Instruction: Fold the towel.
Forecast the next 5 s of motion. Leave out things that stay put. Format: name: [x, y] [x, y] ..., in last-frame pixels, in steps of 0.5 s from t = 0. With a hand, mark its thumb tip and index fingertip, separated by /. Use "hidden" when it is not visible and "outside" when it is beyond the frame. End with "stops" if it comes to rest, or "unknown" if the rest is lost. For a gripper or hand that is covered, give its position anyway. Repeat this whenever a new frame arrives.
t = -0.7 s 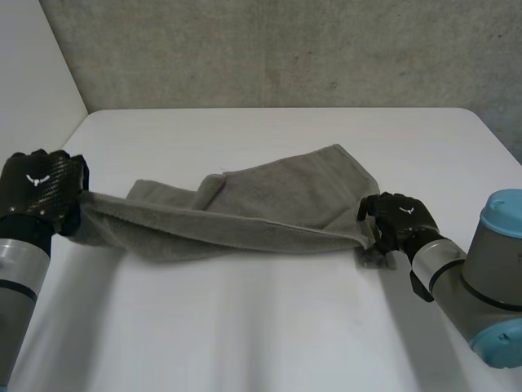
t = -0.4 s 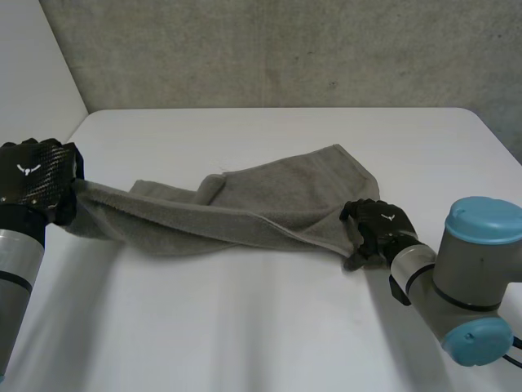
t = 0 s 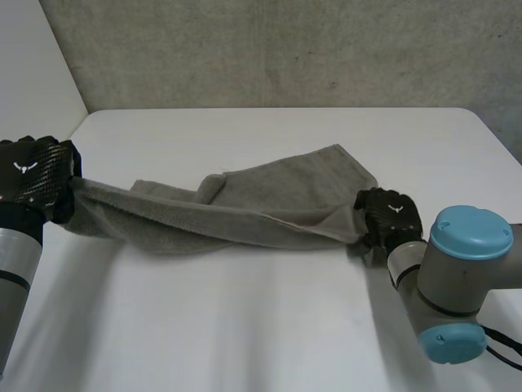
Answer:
gray towel: [243, 205] [243, 206] [256, 222] [272, 238] [238, 129] [254, 162] [279, 212] [283, 194] [250, 96] [259, 141] [268, 186]
left robot hand: [72, 189]/[77, 176] [67, 199]/[71, 187] [73, 217]/[78, 206] [88, 215]/[94, 204] [68, 97]/[70, 81] [73, 150]/[77, 136] [89, 188]/[96, 177] [102, 122]/[109, 113] [82, 63]/[86, 46] [102, 113]/[109, 79] [123, 162]/[132, 111]
right robot hand: [364, 234]/[356, 209] [379, 218]/[370, 197] [421, 238]/[403, 220] [433, 251]/[414, 237] [439, 93]/[423, 69] [461, 139]/[439, 115] [466, 185]/[442, 166] [446, 137]/[425, 120] [444, 98]/[422, 70] [443, 133]/[418, 95] [442, 168]/[414, 120]

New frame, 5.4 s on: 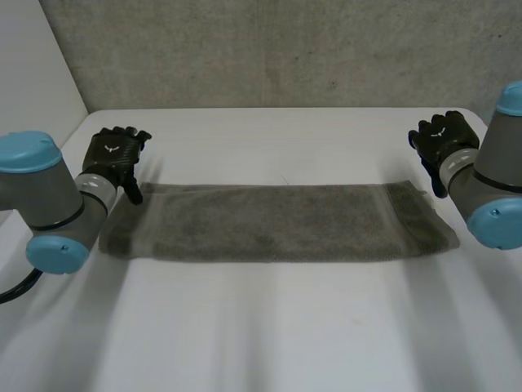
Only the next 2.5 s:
gray towel: [276, 222] [277, 224] [303, 227] [314, 231] [279, 235] [289, 234]
left robot hand: [139, 202]/[150, 136] [129, 219]/[139, 143] [125, 213]/[131, 135] [127, 210]/[129, 130] [153, 217]/[161, 137] [192, 217]/[206, 135]
right robot hand: [441, 195]/[411, 140] [422, 246]/[389, 190] [398, 197]/[369, 153] [363, 174]/[334, 134] [313, 236]/[279, 186] [378, 242]/[359, 207]

